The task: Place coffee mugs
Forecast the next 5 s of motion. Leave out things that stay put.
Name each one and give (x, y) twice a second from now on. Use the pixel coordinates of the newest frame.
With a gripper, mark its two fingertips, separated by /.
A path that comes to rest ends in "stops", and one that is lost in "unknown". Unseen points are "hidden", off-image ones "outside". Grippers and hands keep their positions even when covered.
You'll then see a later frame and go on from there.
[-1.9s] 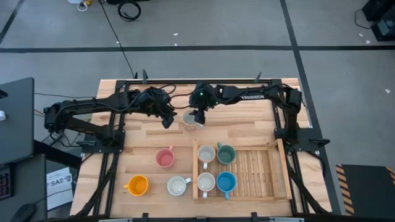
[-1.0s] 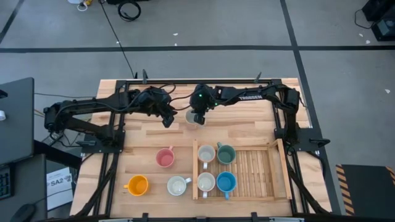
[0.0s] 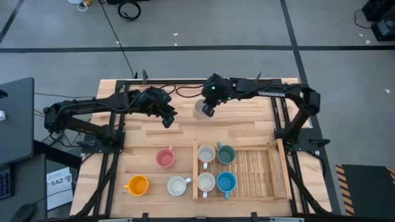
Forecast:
cream mug: (202, 110) (223, 117) (238, 137) (245, 160) (249, 177) (248, 181) stops
robot's right gripper: (203, 102)/(203, 102) (228, 106)/(228, 106) (243, 127)/(243, 127) (251, 152)/(252, 152) (257, 171)/(257, 171) (252, 171)/(253, 171) (252, 172)/(253, 172) (251, 174)/(252, 174) (252, 177)/(254, 176) stops

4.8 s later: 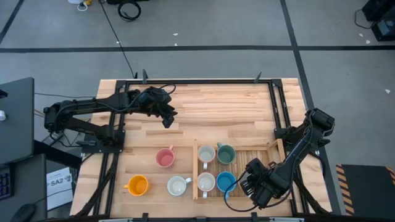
robot's left gripper: (174, 109)/(177, 113) (174, 109)/(177, 113) (174, 109)/(177, 113) (174, 109)/(177, 113) (168, 121)/(170, 125) (161, 140)/(162, 145) (161, 143)/(162, 148) (161, 146)/(162, 151) (161, 148)/(163, 153) (162, 149)/(163, 153) (163, 151)/(163, 152)
robot's right gripper: (251, 178)/(256, 175) (250, 179)/(257, 175) (253, 178)/(259, 174) (257, 174)/(264, 169) (246, 169)/(252, 163) (237, 164)/(243, 158) (234, 166)/(239, 159) stops

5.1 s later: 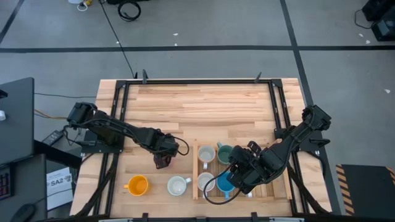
pink mug: (164, 158) (164, 158) (171, 143) (178, 127) (186, 111) (193, 111) (180, 120) (174, 124) stops
robot's left gripper: (163, 151)/(163, 152) (163, 151)/(163, 152) (164, 141)/(165, 142) (168, 124)/(169, 125) (183, 107)/(184, 107) (187, 109)/(188, 109) (173, 119)/(174, 120) (169, 121)/(170, 122) stops
robot's right gripper: (230, 165)/(235, 158) (227, 158)/(231, 151) (228, 149)/(232, 141) (227, 125)/(231, 118) (216, 102)/(222, 96) (208, 99)/(214, 94) stops

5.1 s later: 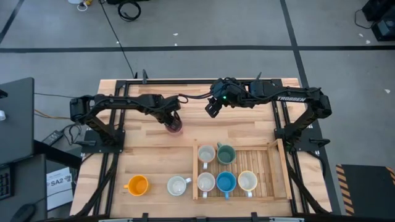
pink mug: (175, 126) (175, 126) (175, 126) (175, 126) (175, 126) (176, 126) (177, 127) (179, 127) (180, 126) (185, 125) (209, 127)
robot's left gripper: (169, 122)/(171, 123) (169, 121)/(173, 123) (166, 117)/(169, 119) (155, 116)/(159, 119) (153, 114)/(157, 117) stops
robot's right gripper: (208, 99)/(214, 94) (207, 99)/(213, 93) (196, 97)/(202, 92) (182, 110)/(187, 105) (178, 120)/(182, 115) (178, 123)/(182, 118) (181, 122)/(185, 118) (183, 121)/(185, 119) (184, 120)/(184, 120) (185, 117)/(185, 117) (203, 109)/(203, 109)

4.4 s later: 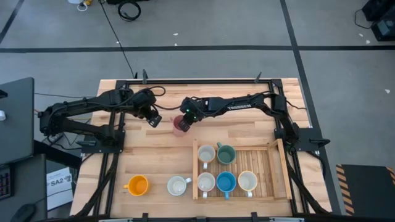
pink mug: (181, 125) (204, 127) (227, 128) (246, 132) (246, 145) (244, 155) stops
robot's right gripper: (184, 119)/(185, 118) (196, 110)/(197, 109) (234, 108)/(234, 107) (254, 126)/(255, 126) (254, 144)/(255, 144) (250, 152)/(251, 152) (250, 152)/(251, 152) (250, 152)/(252, 152) stops

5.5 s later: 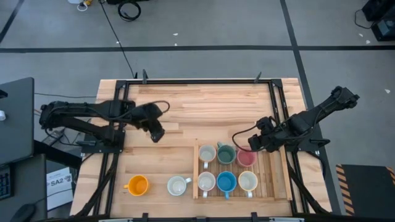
white mug with blue pattern: (178, 186) (178, 186) (178, 186) (178, 186) (175, 186) (172, 187) (170, 191) (181, 183) (201, 148) (202, 111) (205, 114)
robot's left gripper: (162, 127)/(164, 131) (171, 158)/(172, 164) (176, 172)/(176, 177) (175, 176)/(176, 182) (173, 176)/(174, 181) (171, 176)/(171, 178) (168, 180)/(168, 181) (180, 174)/(180, 175) (193, 139)/(194, 140) (194, 107)/(195, 108) (199, 110)/(200, 111)
robot's right gripper: (249, 142)/(253, 140) (247, 141)/(252, 139) (245, 143)/(250, 141) (245, 143)/(249, 141) (244, 144)/(248, 141) (243, 144)/(247, 141) (243, 144)/(247, 141) (243, 145)/(246, 141) (238, 140)/(240, 135) (233, 126)/(236, 121) (232, 119)/(236, 115)

